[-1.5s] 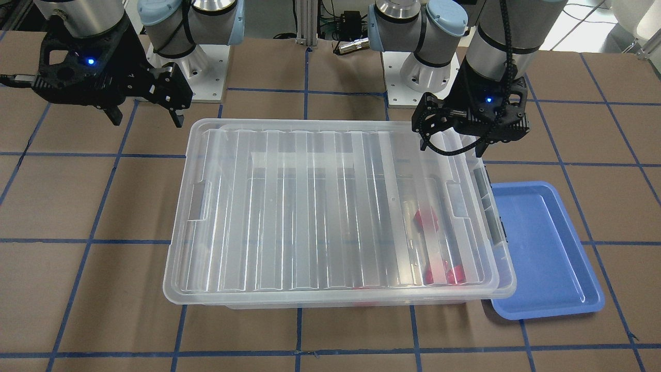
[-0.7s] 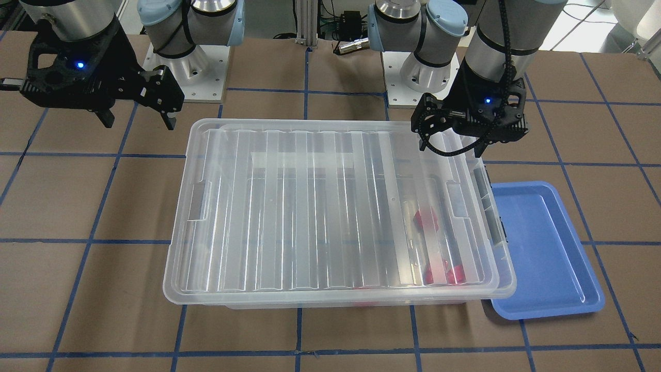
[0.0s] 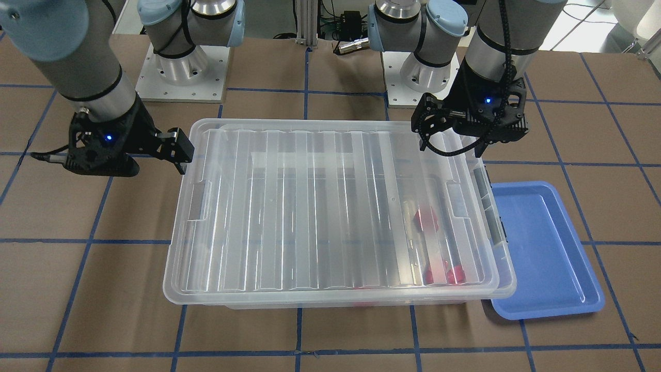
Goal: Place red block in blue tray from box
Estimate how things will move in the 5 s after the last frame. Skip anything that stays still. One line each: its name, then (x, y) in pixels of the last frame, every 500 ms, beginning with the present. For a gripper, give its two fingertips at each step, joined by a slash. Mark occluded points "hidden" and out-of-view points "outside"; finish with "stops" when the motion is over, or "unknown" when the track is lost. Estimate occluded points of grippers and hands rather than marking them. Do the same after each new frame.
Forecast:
clear plastic lid: (328, 207) (318, 207) (307, 208) (284, 207) (258, 206) (240, 206) (237, 206) stops
robot's left gripper: (473, 154)/(423, 148) (473, 154)/(423, 148) (473, 154)/(424, 148) (473, 155)/(423, 148) (475, 155)/(426, 150) (468, 171)/(423, 173) (458, 185)/(417, 189) (455, 191)/(418, 197) (445, 198)/(411, 207) (436, 205)/(404, 214) (438, 207)/(406, 215)
robot's right gripper: (185, 176)/(137, 174) (195, 196)/(151, 195) (175, 200)/(130, 198) (141, 200)/(94, 196) (111, 197)/(62, 193) (102, 195)/(52, 191) (101, 193)/(52, 190) (90, 193)/(39, 190) (84, 157)/(27, 155) (135, 124)/(76, 123) (143, 122)/(85, 122)

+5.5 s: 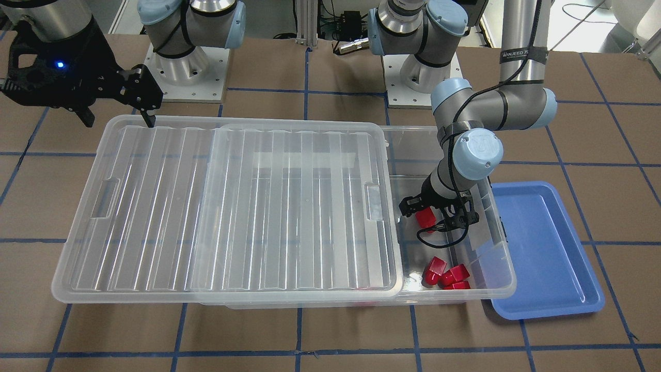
red block: (426, 219) (434, 220) (443, 221) (457, 212) (482, 216) (511, 227) (539, 237) (545, 242) (539, 244) (533, 247) (532, 247)
robot's left gripper: (434, 205)/(406, 213) (427, 211)/(416, 214) (439, 214)/(426, 217) (462, 195)/(448, 198) (506, 189)/(491, 192) (548, 205)/(534, 205) (552, 227)/(540, 226) (541, 235)/(529, 235) (536, 236)/(524, 236) (552, 237)/(523, 237) (573, 210)/(533, 210)
robot's right gripper: (150, 124)/(93, 123) (152, 126)/(96, 125) (153, 125)/(96, 125) (153, 125)/(96, 125) (152, 125)/(96, 125) (151, 126)/(95, 125) (152, 126)/(96, 125) (152, 126)/(96, 126) (139, 129)/(82, 129) (69, 154)/(14, 153) (71, 191)/(20, 189)

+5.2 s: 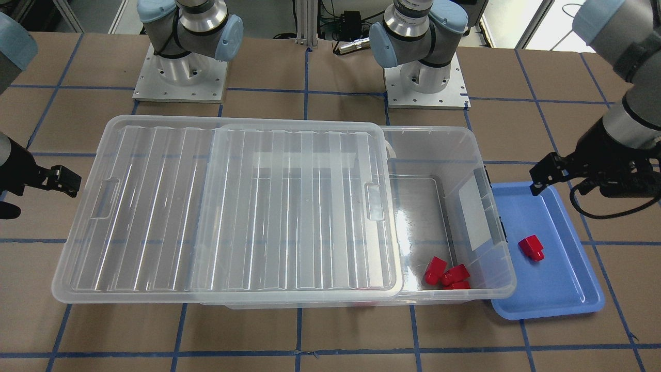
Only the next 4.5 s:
clear plastic lid: (234, 206) (265, 206) (295, 206) (325, 207) stops
robot's left gripper: (567, 183)/(521, 183) (492, 152)/(441, 147) (484, 145)/(434, 140) (485, 145)/(434, 140) (485, 146)/(435, 142) (487, 146)/(436, 141) (489, 144)/(438, 139) stops
robot's right gripper: (74, 193)/(24, 191) (92, 196)/(44, 197) (142, 200)/(94, 202) (173, 199)/(126, 200) (172, 199)/(124, 200) (169, 161)/(114, 161) (186, 138)/(131, 136) stops

